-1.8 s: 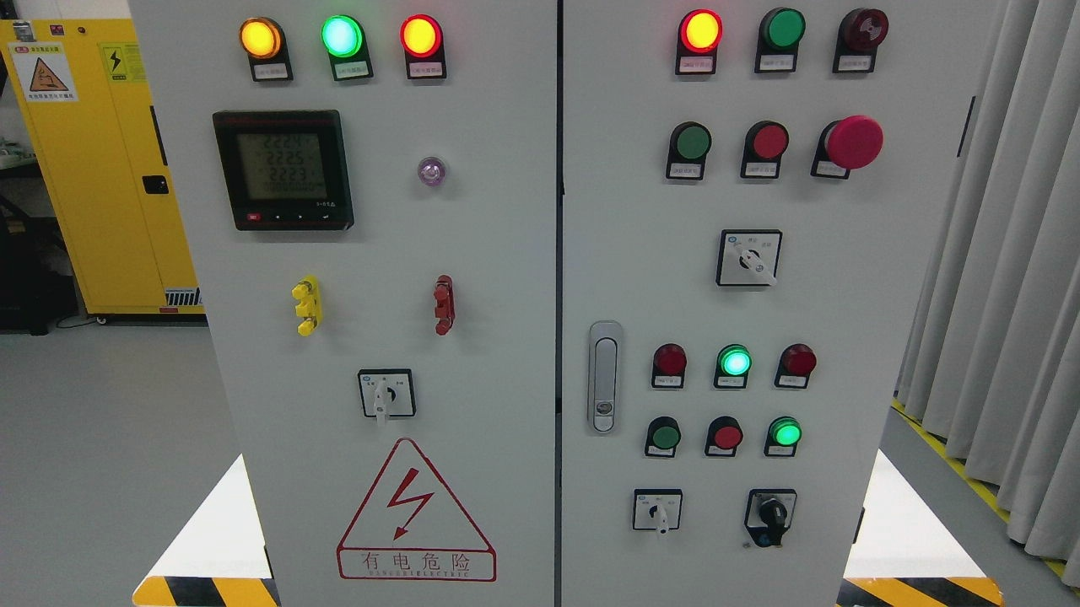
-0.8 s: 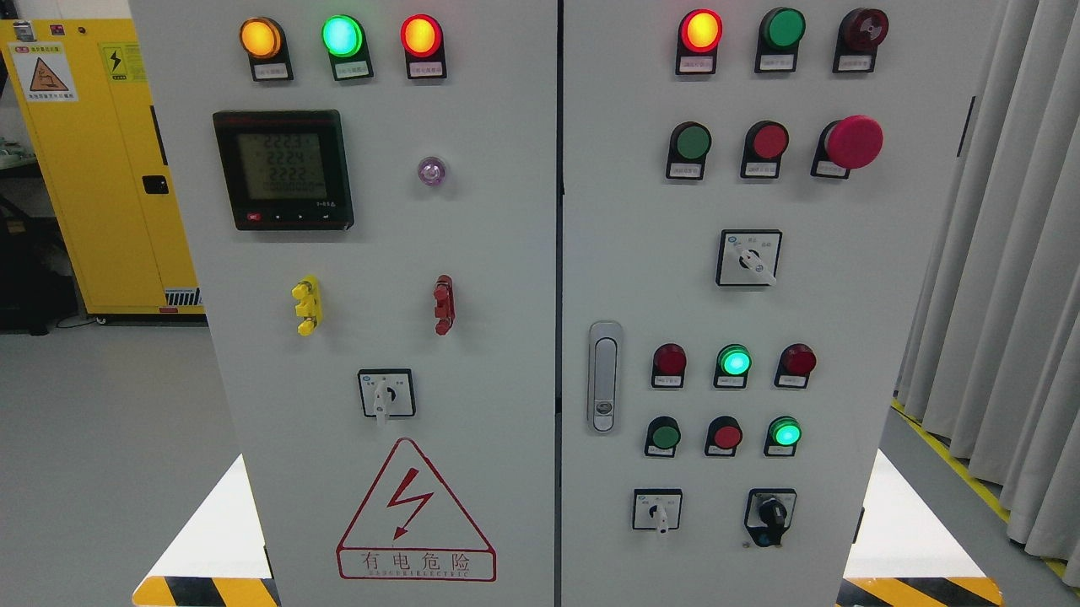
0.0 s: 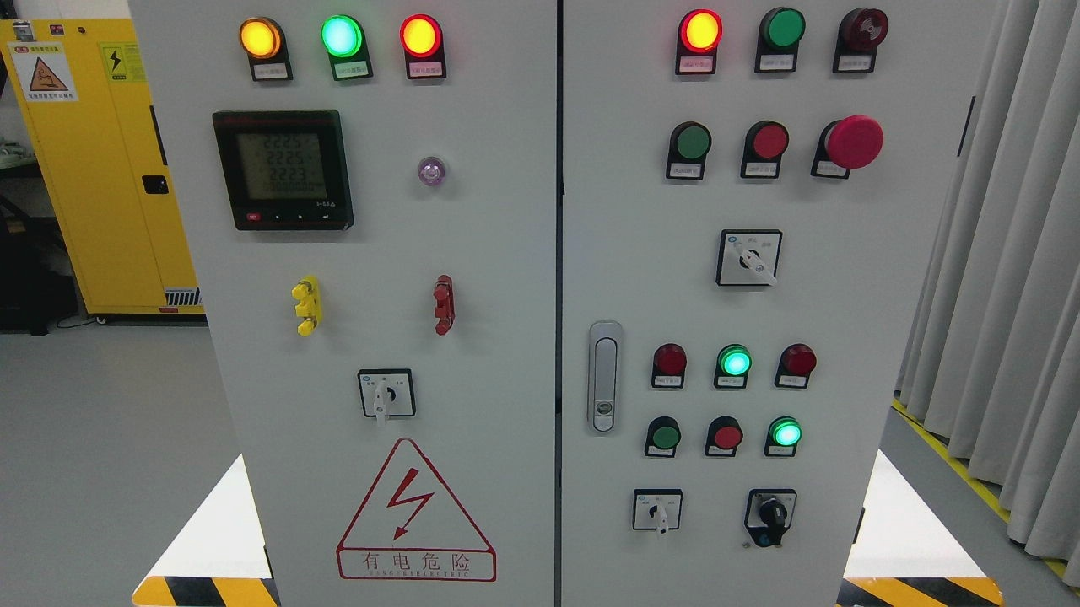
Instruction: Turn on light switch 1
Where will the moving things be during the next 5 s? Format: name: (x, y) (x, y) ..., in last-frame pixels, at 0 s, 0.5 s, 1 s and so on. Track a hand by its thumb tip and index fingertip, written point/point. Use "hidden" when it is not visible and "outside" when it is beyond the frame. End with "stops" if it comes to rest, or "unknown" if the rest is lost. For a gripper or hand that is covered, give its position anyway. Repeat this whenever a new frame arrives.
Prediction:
grey robot hand: outside outside outside outside (385, 523)/(364, 519) (382, 502)/(360, 500) (381, 471)/(356, 469) (383, 452)/(357, 452) (384, 443)/(359, 443) (387, 431)/(361, 431) (388, 419)/(362, 422)

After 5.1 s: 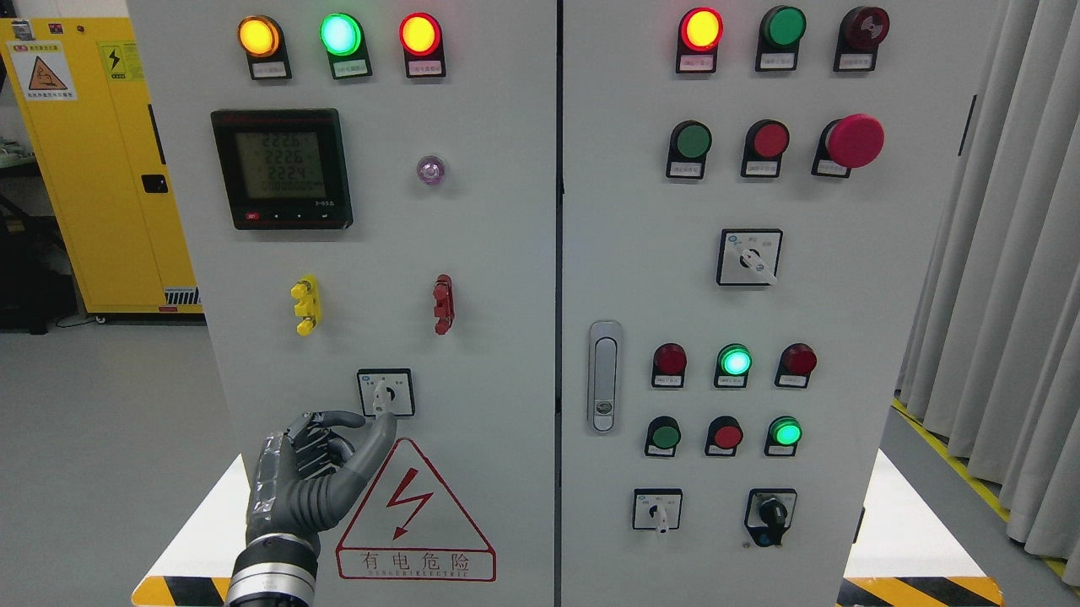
grey robot hand: (388, 416)/(363, 420) (390, 411)/(364, 415) (390, 410)/(369, 415) (391, 409)/(370, 414) (393, 407)/(371, 414) (397, 405)/(373, 413) (398, 402)/(374, 413) stops

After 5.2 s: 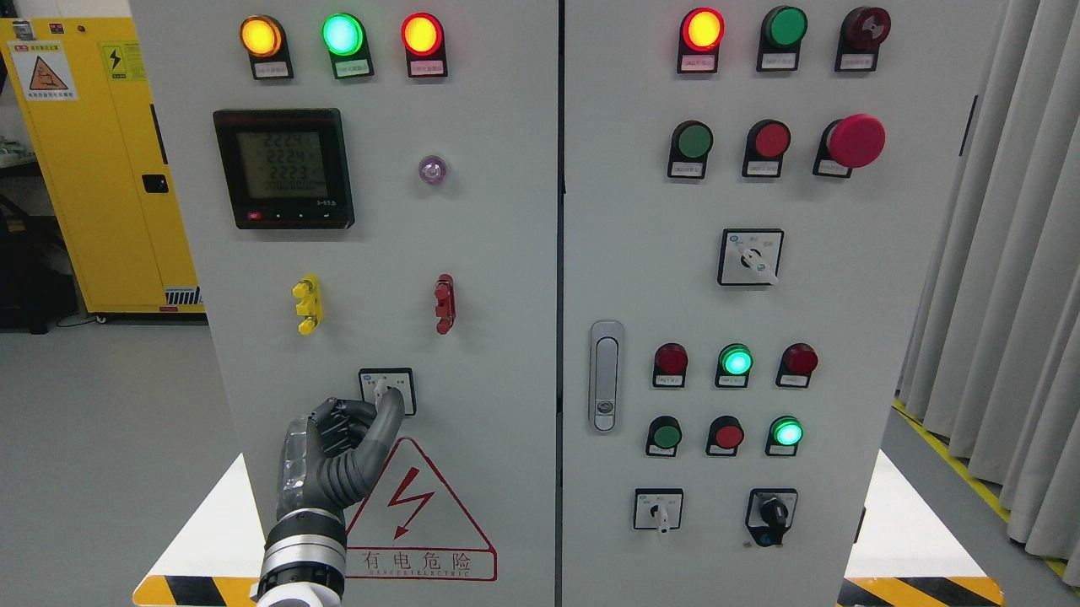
grey robot hand: (393, 395)/(375, 410) (393, 395)/(376, 410) (393, 395)/(376, 411) (393, 395)/(376, 412) (395, 394)/(376, 413) (402, 392)/(377, 415) (405, 396)/(382, 418) (404, 409)/(385, 430) (397, 445)/(378, 464) (372, 549)/(352, 563) outside

